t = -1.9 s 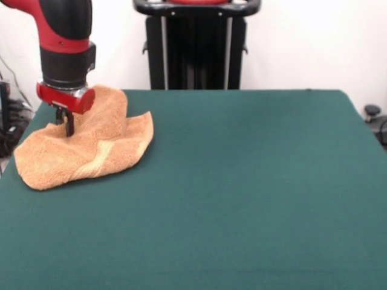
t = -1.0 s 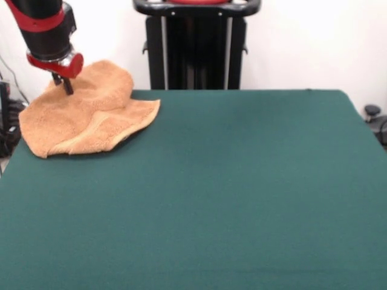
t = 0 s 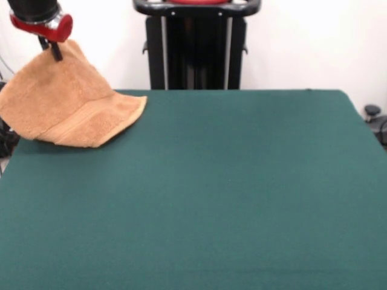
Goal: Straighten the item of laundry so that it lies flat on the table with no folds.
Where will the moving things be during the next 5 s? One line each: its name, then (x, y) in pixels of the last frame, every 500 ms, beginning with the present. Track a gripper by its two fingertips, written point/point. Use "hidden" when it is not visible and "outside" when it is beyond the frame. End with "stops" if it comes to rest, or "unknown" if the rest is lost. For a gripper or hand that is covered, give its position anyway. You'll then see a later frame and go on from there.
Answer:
orange towel: (67, 101) (57, 94) (53, 95) (58, 92) (64, 80) (73, 65) (90, 65) (123, 73) (144, 79) (154, 93) (155, 93)
black two-finger robot gripper: (46, 50)/(59, 60) (37, 35)/(51, 47) (33, 36)/(48, 48) (40, 31)/(55, 44) (49, 17)/(64, 30) (58, 1)/(74, 9) (74, 0)/(90, 4) (109, 1)/(125, 14) (137, 11)/(152, 25) (152, 27)/(166, 40) (154, 28)/(167, 42)

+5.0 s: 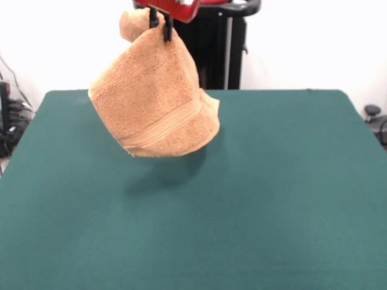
orange towel: (155, 93) (166, 91) (192, 96) (208, 101) (192, 106) (113, 100) (61, 78) (57, 76) (68, 87) (89, 101) (127, 125)
black two-finger robot gripper: (154, 28)/(167, 42) (166, 25)/(180, 39) (198, 37)/(210, 50) (216, 47)/(227, 59) (201, 50)/(210, 63) (120, 40)/(129, 53) (56, 22)/(61, 34) (52, 21)/(57, 33) (75, 33)/(81, 46) (99, 44)/(110, 57) (126, 59)/(148, 74)

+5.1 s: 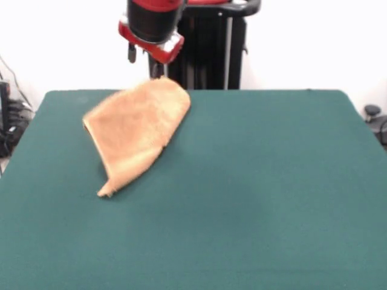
orange towel: (135, 130) (131, 132) (131, 132) (131, 132) (131, 132) (134, 132) (140, 134) (158, 137) (163, 139) (167, 143) (181, 143)
black two-finger robot gripper: (132, 62)/(156, 78) (149, 76)/(175, 92) (133, 80)/(158, 96) (85, 93)/(106, 109) (76, 103)/(95, 118) (90, 108)/(110, 122) (109, 112)/(131, 126) (137, 112)/(160, 126) (146, 108)/(168, 124) (155, 111)/(175, 126) (178, 122)/(196, 141)

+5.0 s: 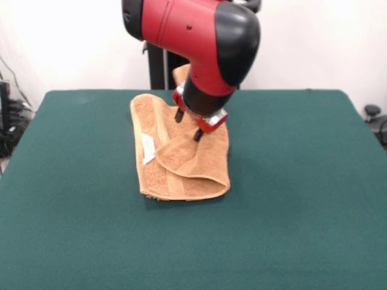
black two-finger robot gripper: (178, 122)/(196, 141) (175, 123)/(193, 143) (155, 111)/(171, 131) (125, 107)/(138, 127) (120, 118)/(135, 138) (122, 124)/(138, 143) (122, 123)/(138, 143) (120, 124)/(137, 143) (102, 128)/(122, 145) (93, 133)/(117, 146) (89, 137)/(115, 146)

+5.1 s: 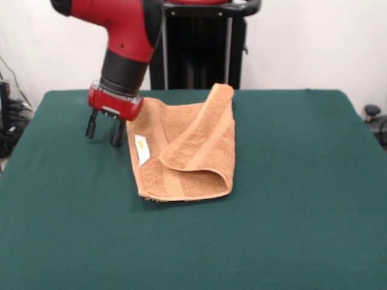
black two-finger robot gripper: (89, 138)/(115, 146) (91, 140)/(115, 147) (93, 137)/(116, 147) (91, 134)/(114, 146) (68, 123)/(91, 136) (48, 106)/(71, 121) (43, 97)/(67, 113) (57, 100)/(82, 116) (80, 105)/(108, 119) (101, 112)/(129, 125) (107, 121)/(134, 133)

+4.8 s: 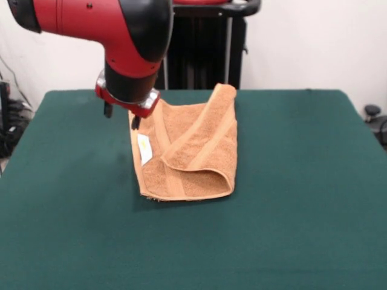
black two-finger robot gripper: (108, 117)/(135, 129) (106, 127)/(133, 138) (120, 126)/(147, 138) (129, 134)/(155, 145) (132, 140)/(157, 149) (127, 141)/(153, 150) (125, 144)/(151, 150) (124, 147)/(151, 150) (122, 148)/(150, 149) (121, 149)/(150, 149) (119, 150)/(148, 150)

